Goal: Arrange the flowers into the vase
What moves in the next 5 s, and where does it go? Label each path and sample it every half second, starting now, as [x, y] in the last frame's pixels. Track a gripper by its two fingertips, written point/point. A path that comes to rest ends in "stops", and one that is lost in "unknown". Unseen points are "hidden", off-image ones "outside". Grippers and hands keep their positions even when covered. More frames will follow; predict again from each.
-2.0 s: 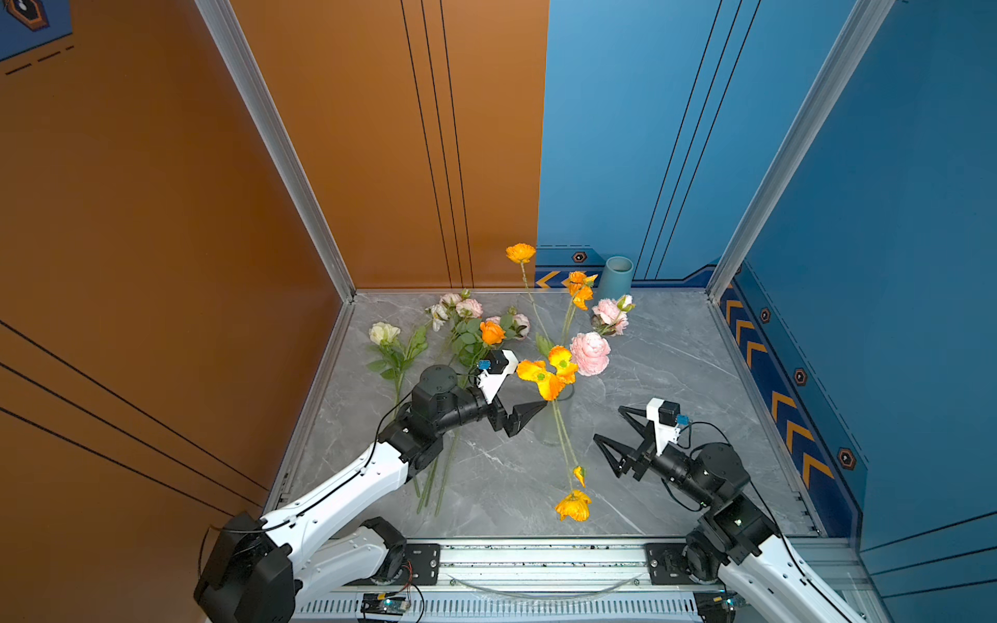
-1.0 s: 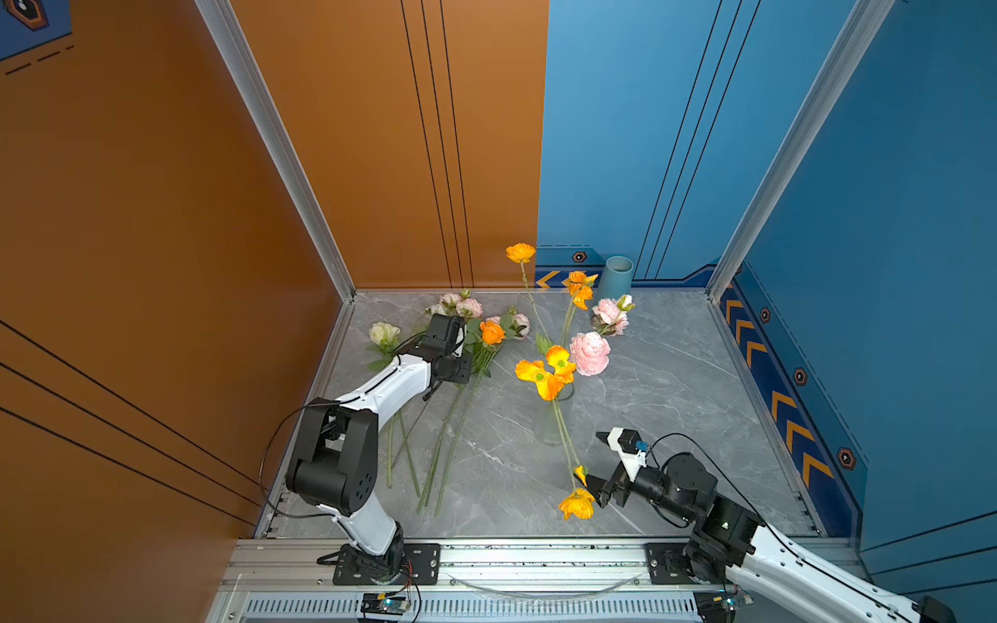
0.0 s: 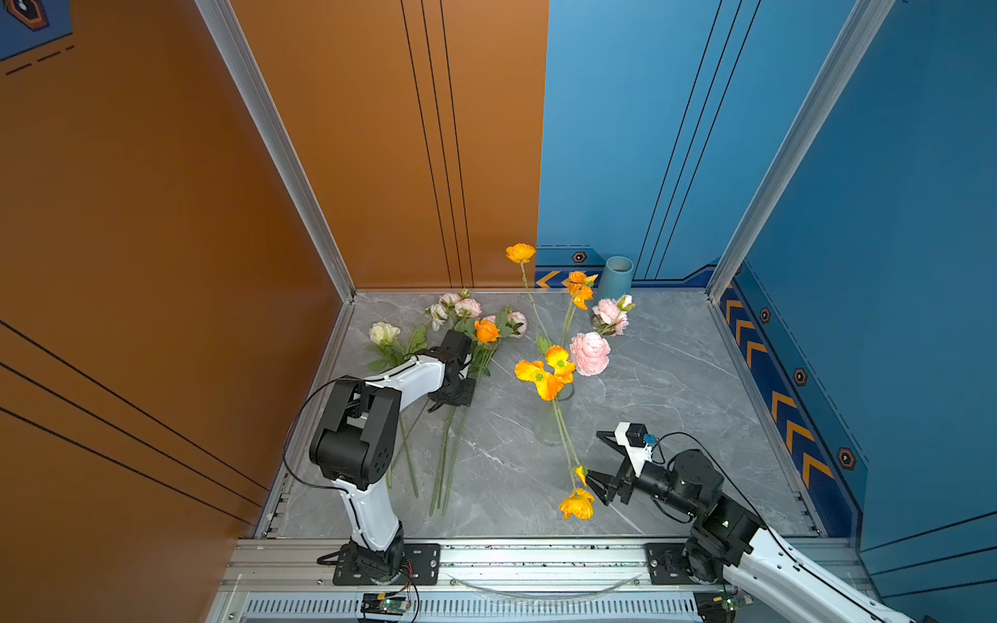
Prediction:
yellow-orange rose: [467, 380] [455, 361] [430, 312] [454, 278] [452, 282] [442, 286] [454, 289] [475, 294] [499, 309] [504, 338] [500, 333]
robot's left gripper: [458, 398]/[460, 399] [448, 380]/[450, 381] [438, 334]/[440, 334] [473, 281]/[475, 281] [486, 284]/[488, 285] [482, 286]/[485, 286] [499, 300]/[501, 301] [509, 313]/[511, 314] [527, 329]/[530, 329] [540, 349]/[547, 352] [527, 352]/[558, 365]
robot's right gripper: [577, 470]/[596, 436] [577, 469]/[596, 435] [580, 465]/[600, 431] [589, 455]/[612, 424] stops

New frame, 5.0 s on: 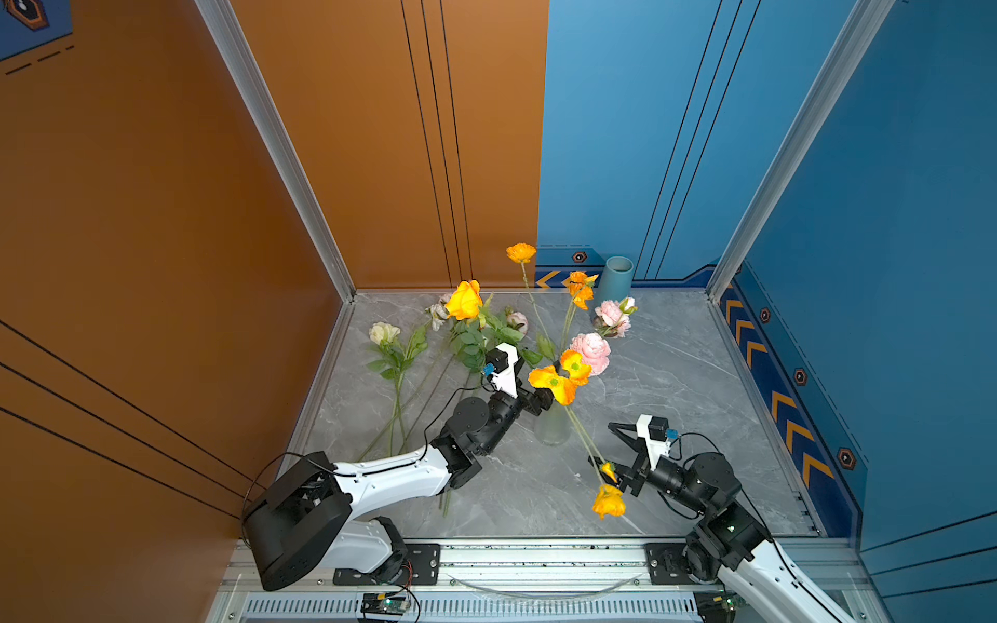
pale pink peony stem with bud: [481, 366] [481, 366] [481, 366] [481, 366] [481, 366] [482, 366] [486, 367] [488, 368] [487, 368] [434, 319] [373, 263]
robot's left gripper: [529, 351]/[558, 363] [502, 355]/[542, 372] [431, 372]/[474, 373] [409, 394]/[430, 389] [434, 387]/[450, 384] [460, 397]/[473, 397] [468, 391]/[481, 391] [476, 396]/[486, 397] [481, 397]/[483, 397] [447, 376]/[449, 376] [390, 348]/[392, 348]

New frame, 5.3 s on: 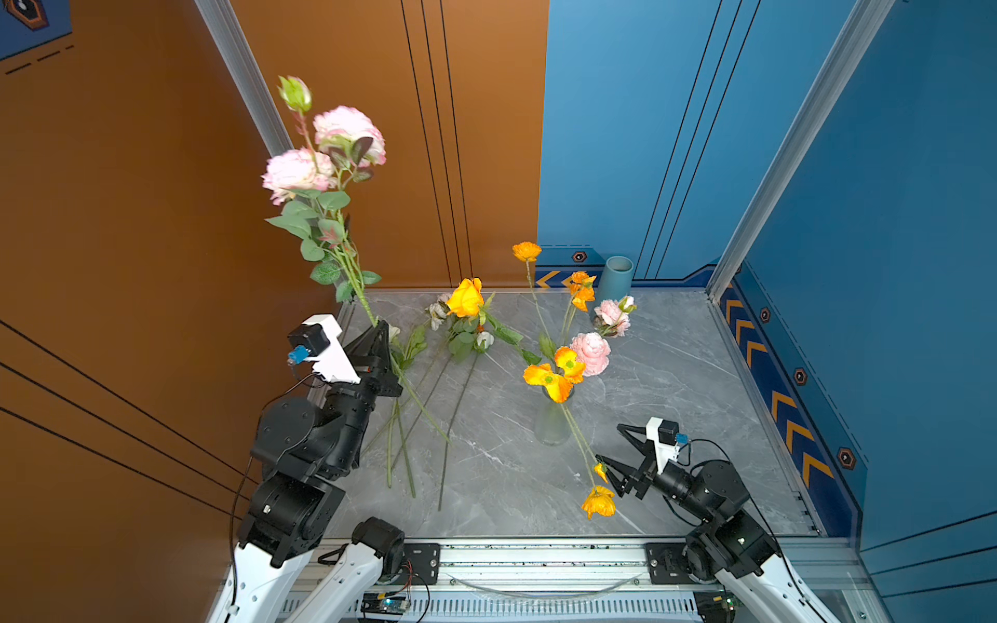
pale pink peony stem with bud: [341, 234] [386, 223] [431, 213] [475, 202] [502, 232] [530, 260] [515, 306] [497, 321] [503, 323] stops
robot's left gripper: [386, 322]/[389, 322] [436, 293]/[438, 294] [499, 296]/[502, 297] [514, 295]/[516, 296] [526, 318]/[528, 319] [544, 340]/[548, 342] [528, 340]/[547, 350] [522, 350]/[540, 359] [535, 357]/[539, 359] stops

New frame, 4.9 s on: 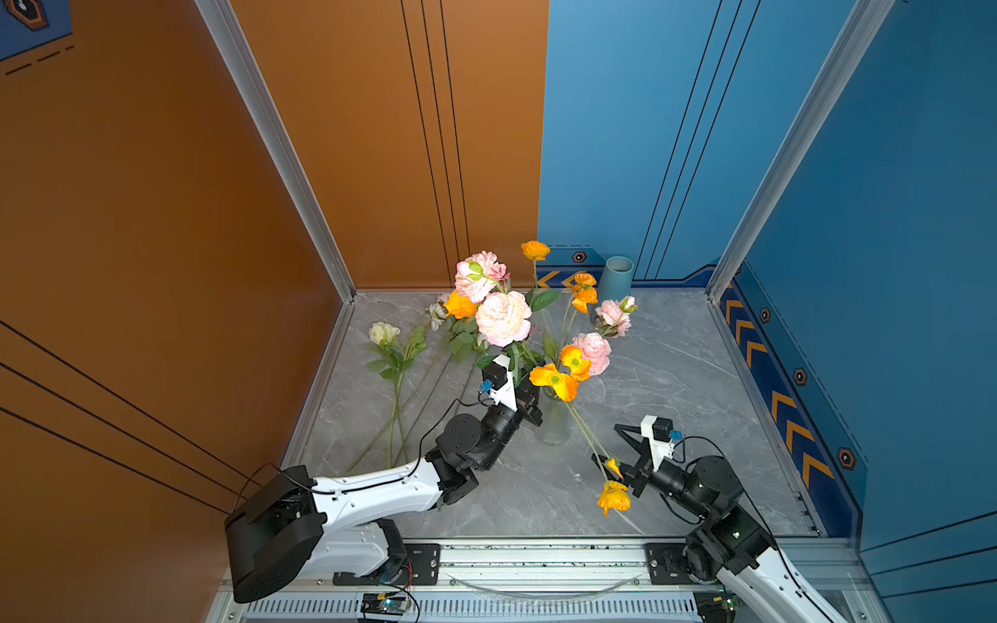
yellow-orange rose: [498, 338] [510, 330] [522, 322] [522, 322] [522, 322] [522, 322] [522, 322] [523, 321] [560, 297] [637, 250] [680, 227]
pale pink peony stem with bud: [508, 324] [502, 327] [495, 330] [498, 331] [500, 333] [500, 333] [500, 333] [500, 331] [530, 297] [602, 238] [646, 209]
clear glass vase with flowers: [556, 410] [562, 406] [569, 402] [569, 402] [569, 402] [569, 402] [569, 402] [569, 402] [604, 377] [661, 337] [689, 317]
robot's left gripper: [541, 360]/[544, 362] [537, 358]/[558, 368] [521, 358]/[562, 379] [495, 363]/[537, 386] [509, 404]/[536, 441] [522, 389]/[543, 429] stops
robot's right gripper: [593, 456]/[614, 428] [593, 456]/[614, 428] [593, 456]/[614, 428] [594, 450]/[619, 425] [574, 431]/[600, 404] [558, 400]/[584, 373] [545, 393]/[570, 368] [549, 385]/[569, 367] [571, 376]/[592, 359] [658, 315]/[690, 311] [693, 295]/[724, 296]

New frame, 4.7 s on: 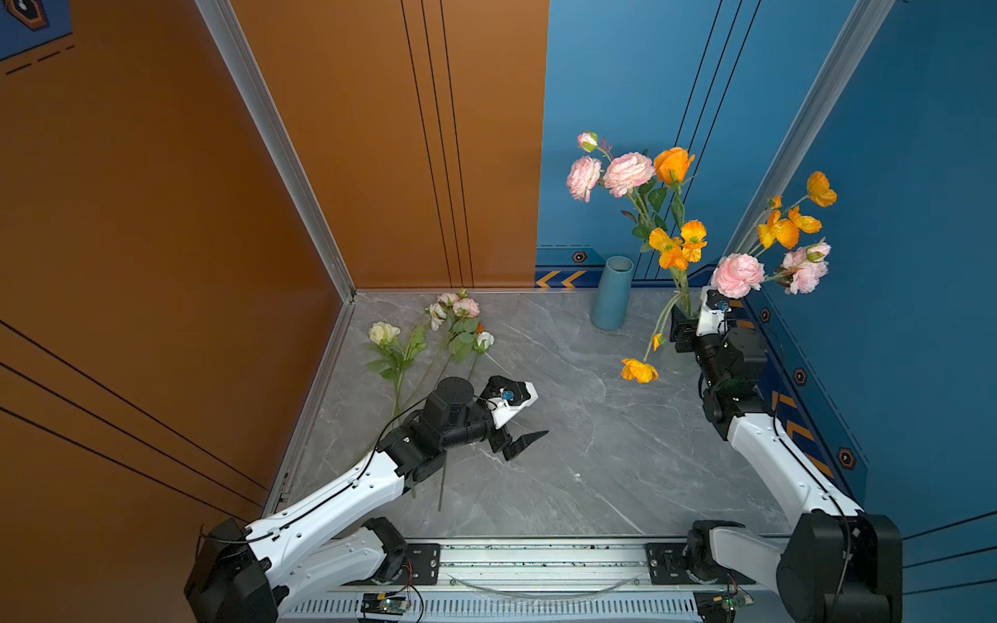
yellow-orange rose: [676, 226] [683, 229] [691, 232] stops
pale pink peony stem with bud: [640, 209] [651, 209] [662, 209] [670, 209] stops
robot's left gripper: [527, 388]/[546, 432] [529, 389]/[547, 434] [524, 386]/[542, 430] [523, 387]/[541, 429] [525, 389]/[541, 430] [524, 387]/[541, 429] [512, 374]/[535, 416] [510, 375]/[534, 415] [576, 301]/[604, 327] [603, 279]/[630, 301] [566, 314]/[595, 333]
robot's right gripper: [675, 305]/[708, 302] [690, 290]/[718, 292] [681, 289]/[707, 291] [684, 286]/[710, 289] [680, 288]/[717, 293] [674, 311]/[711, 317] [662, 347]/[704, 352] [642, 399]/[682, 399] [603, 419]/[635, 405] [597, 419]/[629, 403] [605, 411]/[640, 398]

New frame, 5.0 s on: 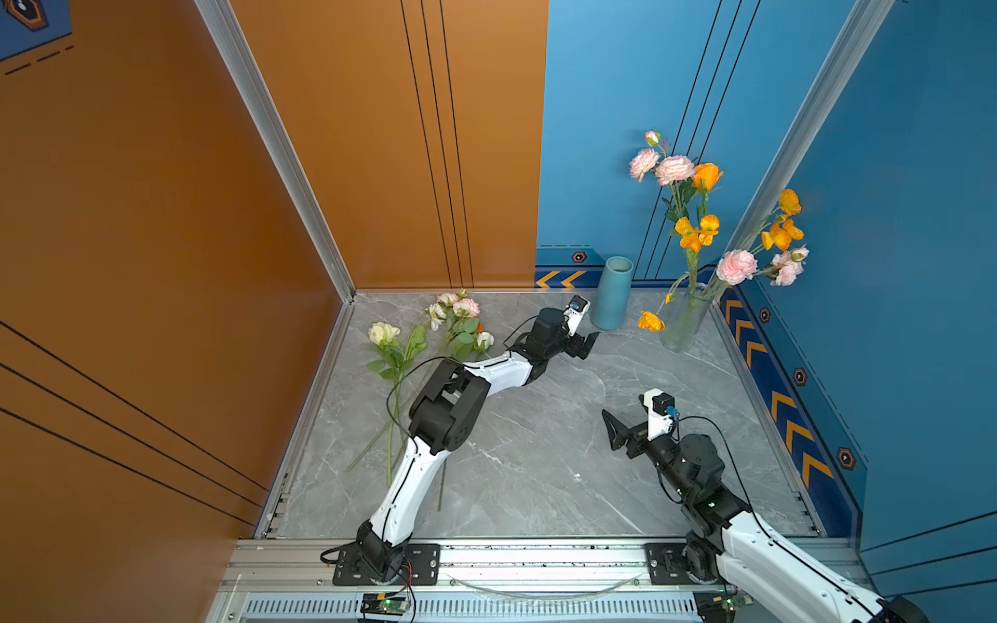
teal ceramic vase: [612, 293] [612, 293] [612, 293] [612, 293] [612, 293] [609, 290] [609, 290] [609, 291] [588, 311] [533, 361] [531, 397]
robot's left gripper: [571, 313]/[599, 332] [519, 295]/[556, 322] [516, 337]/[546, 370] [517, 329]/[548, 364] [513, 326]/[546, 358] [514, 327]/[546, 359] [519, 330]/[550, 361] [522, 333]/[552, 363] [519, 328]/[550, 359] [485, 330]/[524, 361] [439, 388]/[479, 409]
robot's right gripper: [604, 412]/[639, 398] [576, 373]/[612, 362] [562, 325]/[598, 320] [579, 302]/[615, 301] [594, 289]/[630, 288] [594, 276]/[629, 275] [602, 271]/[637, 272] [602, 268]/[630, 269] [581, 288]/[607, 284] [520, 346]/[544, 330] [506, 406]/[530, 381]

